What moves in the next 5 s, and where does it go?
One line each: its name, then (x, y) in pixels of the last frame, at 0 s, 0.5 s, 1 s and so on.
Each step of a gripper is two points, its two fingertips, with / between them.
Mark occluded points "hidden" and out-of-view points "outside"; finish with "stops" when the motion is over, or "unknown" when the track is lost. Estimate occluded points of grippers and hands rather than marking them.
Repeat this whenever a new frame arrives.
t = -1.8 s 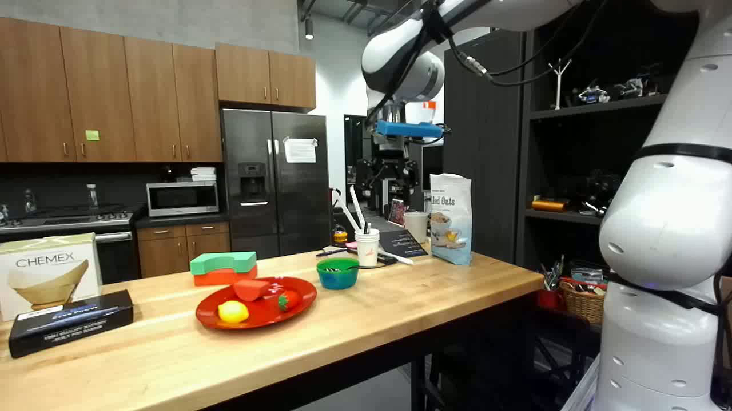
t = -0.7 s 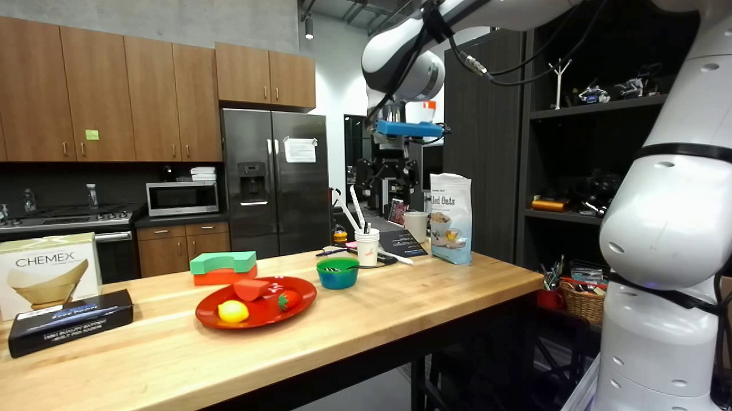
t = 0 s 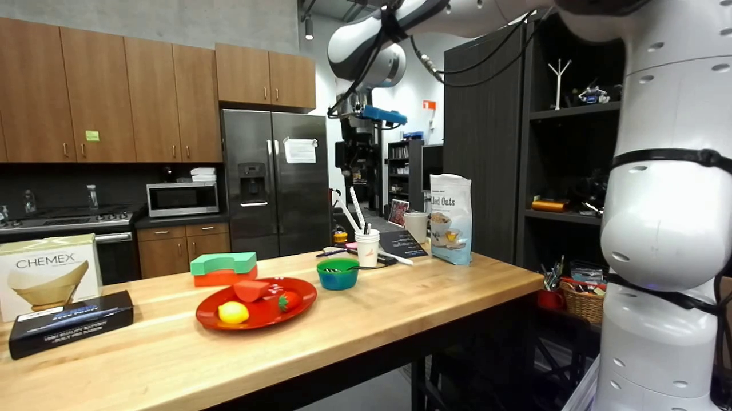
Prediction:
gripper: (371, 185)/(351, 187) (358, 188)/(345, 187) (356, 193)/(342, 188) (357, 194)/(340, 190) (357, 197)/(334, 193) (356, 197)/(329, 192) (352, 200)/(326, 198) (333, 201)/(309, 207) (331, 198)/(306, 205) (331, 202)/(302, 209) (354, 214)/(319, 221)

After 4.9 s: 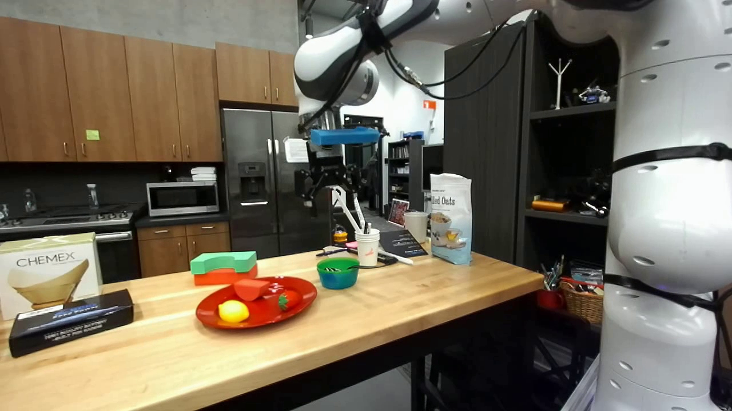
gripper: (350, 211)/(316, 218) (378, 226)/(342, 236) (398, 218)/(365, 231) (394, 219)/(362, 231) (385, 223)/(361, 235) (387, 225)/(367, 237) (392, 218)/(371, 232) (395, 224)/(373, 237) (396, 238)/(374, 250) (397, 248)/(373, 258) (394, 252)/(374, 263)

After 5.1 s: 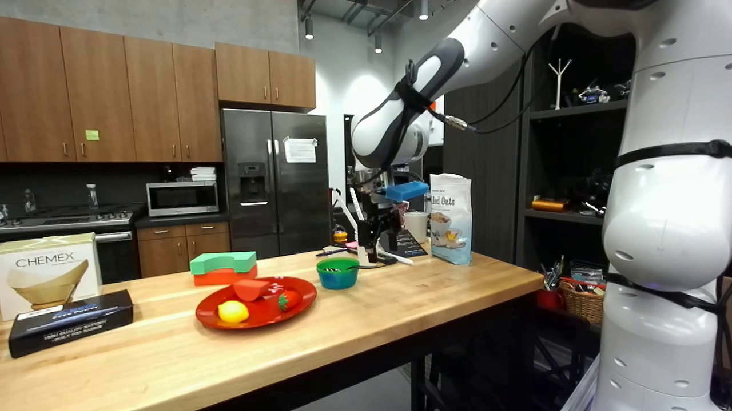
black slotted spoon: (351, 268) (351, 268) (351, 268) (351, 268) (351, 268) (350, 268) (347, 264) (344, 261) (338, 258) (327, 254) (320, 252)
gripper: (393, 252)/(374, 263) (391, 253)/(374, 264) (386, 259)/(374, 272) (389, 262)/(378, 275) (388, 264)/(375, 276) (386, 268)/(374, 279) (382, 274)/(377, 278) (379, 272)/(375, 276) (377, 255)/(374, 258) (368, 246)/(365, 250) (359, 252)/(358, 257)

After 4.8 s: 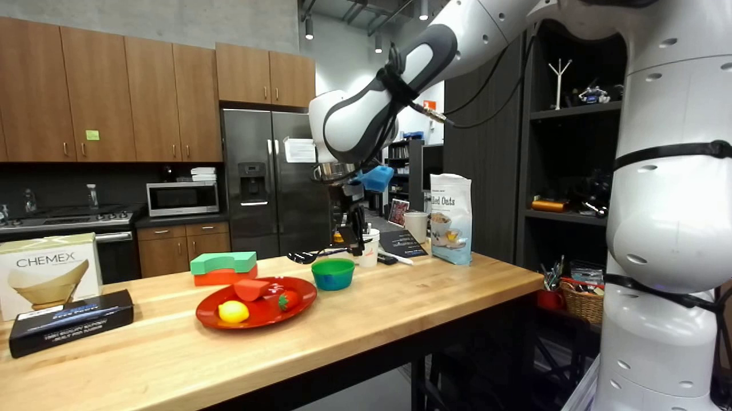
black slotted spoon: (320, 252) (319, 252) (318, 251) (316, 246) (316, 249) (315, 245) (312, 233) (310, 228) (309, 240) (309, 249) (313, 253)
gripper: (361, 251)/(358, 255) (360, 251)/(360, 256) (358, 242)/(358, 249) (356, 237)/(355, 243) (354, 241)/(354, 248) (354, 241)/(354, 248) (347, 222)/(348, 229) (343, 214)/(345, 221) (345, 230)/(347, 238) stops

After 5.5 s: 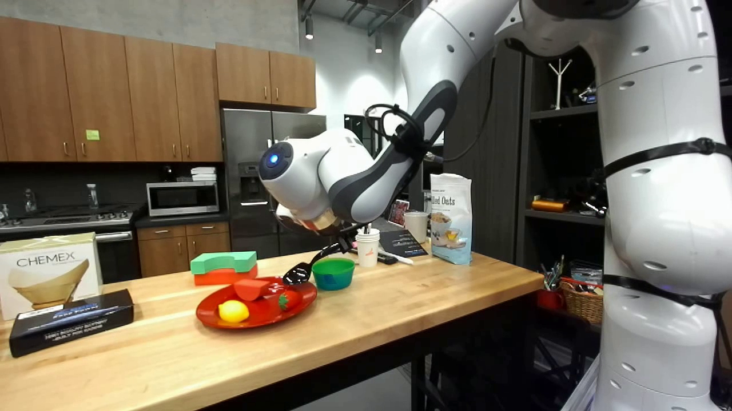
black slotted spoon: (313, 261) (309, 271) (307, 277) (311, 276) (305, 278) (297, 281) (296, 281) (297, 277) (294, 276) (278, 293) (268, 295)
red toy strawberry: (288, 300) (288, 300) (289, 301) (285, 304) (270, 308) (253, 313) (253, 313) (253, 313) (251, 313) (249, 313) (249, 304)
gripper: (346, 240)/(350, 246) (341, 247)/(346, 254) (337, 253)/(342, 259) (340, 255)/(345, 260) (340, 255)/(345, 260) (331, 257)/(336, 262) (331, 257)/(335, 262) (330, 252)/(335, 257) (327, 250)/(332, 255) (319, 266)/(323, 271) (302, 287)/(306, 292)

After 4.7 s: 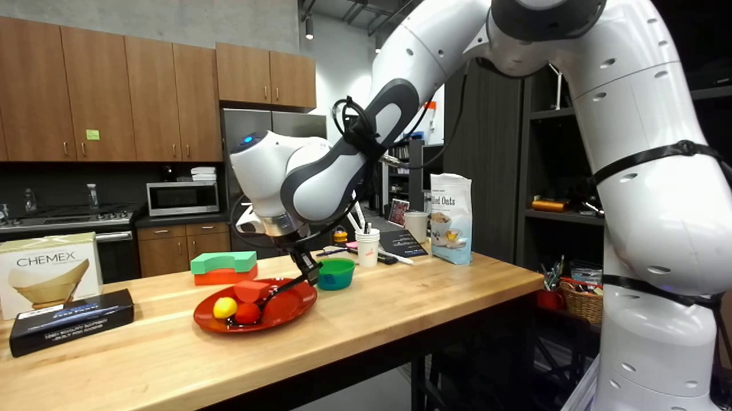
black slotted spoon: (267, 303) (269, 288) (272, 273) (276, 259) (299, 260) (320, 259) (338, 253) (346, 252) stops
red toy strawberry: (248, 313) (251, 296) (253, 279) (257, 263) (281, 264) (304, 264) (323, 257) (332, 255) stops
yellow toy lemon: (225, 308) (221, 313) (216, 317) (212, 321) stops
red foam block: (252, 291) (247, 293) (242, 296) stops
red plate: (255, 305) (250, 308) (246, 311) stops
gripper: (310, 277)/(314, 282) (299, 290)/(303, 295) (308, 281)/(310, 286) (320, 251)/(322, 256) (343, 250)/(345, 254) (363, 253)/(364, 257) (379, 246)/(379, 250) (387, 245)/(387, 250) stops

